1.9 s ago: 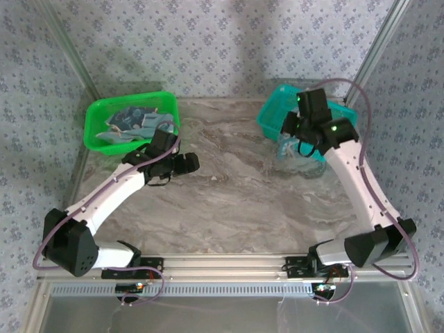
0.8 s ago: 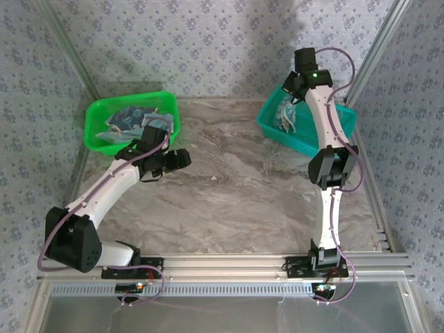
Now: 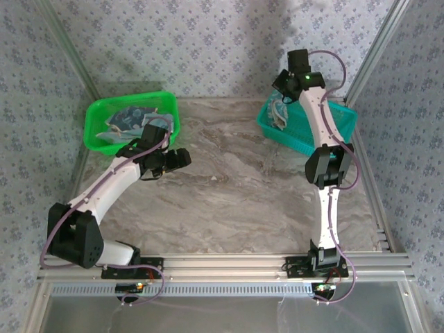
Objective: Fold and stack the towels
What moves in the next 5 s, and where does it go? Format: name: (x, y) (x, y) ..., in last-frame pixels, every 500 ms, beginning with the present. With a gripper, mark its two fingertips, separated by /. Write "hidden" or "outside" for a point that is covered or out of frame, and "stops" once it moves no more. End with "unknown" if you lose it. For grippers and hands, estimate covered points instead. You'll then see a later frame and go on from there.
folded teal cartoon-print towel: (277, 111) (282, 112) (277, 110) (296, 108) (282, 113) (296, 121) (290, 114) (285, 112) (296, 124) (299, 126) (303, 129)
robot's right gripper: (282, 86)/(283, 87) (290, 89)/(291, 90) (289, 84)/(289, 84) (300, 79)/(301, 80) (293, 93)/(293, 93) (319, 118)/(319, 119) (304, 88)/(304, 89) (304, 107)/(304, 108) (317, 123)/(317, 124) (320, 132)/(320, 132) (323, 132)/(325, 133)

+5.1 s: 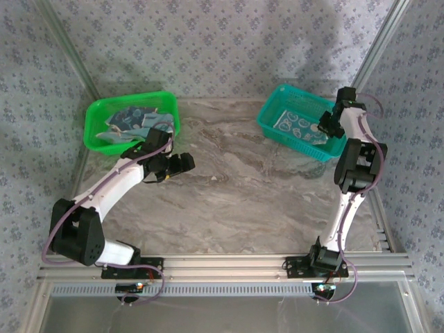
blue HELLO tiger towel: (139, 122) (139, 122) (140, 122) (140, 123) (141, 123) (148, 122) (157, 99) (186, 146) (209, 183) stops
robot's left gripper: (173, 173)/(191, 166) (172, 174)/(190, 166) (150, 150)/(169, 141) (138, 133)/(154, 125) (146, 130)/(155, 127) (146, 121)/(146, 121) (149, 73)/(149, 73) (208, 122)/(208, 122) (164, 168)/(178, 164) (176, 194)/(189, 190) (168, 192)/(181, 187)
robot's right gripper: (323, 131)/(326, 133) (321, 126)/(340, 135) (300, 112)/(324, 121) (270, 119)/(295, 125) (265, 127)/(290, 132) (263, 127)/(288, 132) (258, 127)/(282, 132) (265, 130)/(289, 136) (254, 145)/(277, 149) (231, 171)/(240, 171) (227, 179)/(233, 180)

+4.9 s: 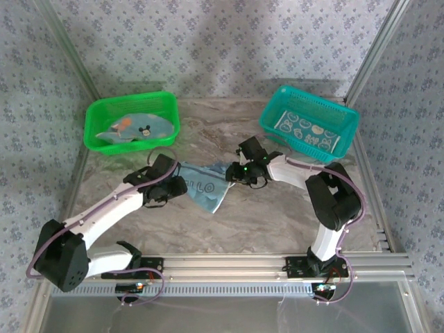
blue HELLO tiger towel: (209, 183) (209, 183) (209, 185) (210, 189) (210, 189) (210, 190) (212, 190) (220, 187) (227, 184) (231, 182) (231, 182)
robot's left gripper: (169, 192)/(182, 187) (166, 192)/(179, 186) (167, 178)/(179, 172) (180, 163)/(189, 160) (183, 161)/(190, 159) (187, 166)/(192, 165) (184, 159)/(184, 159) (184, 142)/(185, 142) (201, 170)/(207, 169) (219, 160)/(227, 160) (225, 167)/(234, 170)
robot's right gripper: (227, 178)/(234, 180) (227, 180)/(232, 181) (231, 180)/(231, 181) (234, 194)/(234, 194) (234, 194)/(235, 194) (235, 195)/(235, 195) (241, 185)/(242, 185) (249, 152)/(249, 152) (256, 211)/(256, 211) stops

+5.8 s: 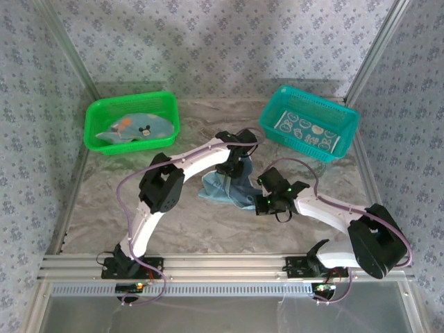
blue HELLO tiger towel: (231, 182) (230, 178) (223, 146) (220, 118) (221, 106) (217, 135) (210, 150) (210, 160) (211, 166) (212, 169) (213, 171)
robot's left gripper: (226, 174)/(231, 175) (221, 163)/(222, 163) (188, 110)/(189, 110) (177, 67)/(177, 67) (176, 66)/(176, 66) (163, 83)/(164, 83) (170, 87)/(170, 87) (178, 127)/(178, 127) (171, 163)/(171, 163) (169, 170)/(169, 170) (173, 166)/(173, 166)
robot's right gripper: (259, 208)/(259, 208) (258, 195)/(258, 195) (261, 125)/(262, 125) (260, 63)/(260, 63) (258, 55)/(258, 55) (266, 78)/(267, 78) (250, 86)/(250, 86) (244, 113)/(244, 113) (234, 159)/(235, 158) (237, 162)/(237, 162) (251, 160)/(251, 159)

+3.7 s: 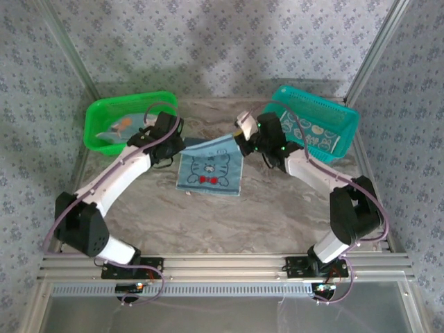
blue HELLO tiger towel: (211, 164) (212, 167) (213, 170) (214, 172) (214, 162) (215, 151) (212, 148) (194, 173) (185, 178) (186, 184) (192, 194)
robot's left gripper: (173, 145)/(173, 145) (172, 172)/(172, 172) (171, 163)/(171, 163) (170, 150)/(170, 150) (160, 116)/(160, 116) (166, 93)/(166, 93) (156, 96)/(156, 96) (162, 100)/(162, 100) (178, 112)/(179, 111) (163, 135)/(163, 135) (153, 181)/(153, 181)
robot's right gripper: (236, 135)/(237, 135) (234, 167)/(235, 167) (244, 156)/(244, 155) (258, 148)/(258, 148) (253, 124)/(253, 123) (253, 99)/(253, 99) (267, 105)/(268, 104) (269, 96)/(269, 96) (247, 108)/(249, 107) (207, 154)/(208, 154) (206, 176)/(206, 176)

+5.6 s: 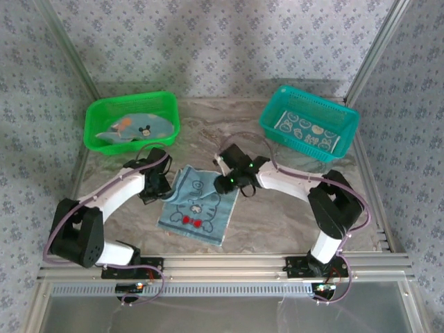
robot's left gripper: (158, 195)/(159, 195) (160, 196)/(160, 196) (160, 195)/(161, 195) (161, 195)/(161, 195) (161, 195)/(161, 195) (160, 191)/(160, 191) (158, 204)/(159, 204) stops
robot's right gripper: (218, 187)/(223, 185) (187, 161)/(196, 159) (184, 158)/(192, 158) (183, 163)/(190, 163) (187, 166)/(187, 166) (188, 144)/(193, 144) (181, 172)/(191, 170) (194, 171)/(196, 171) (198, 192)/(203, 190) (192, 177)/(202, 175) (187, 165)/(196, 163)

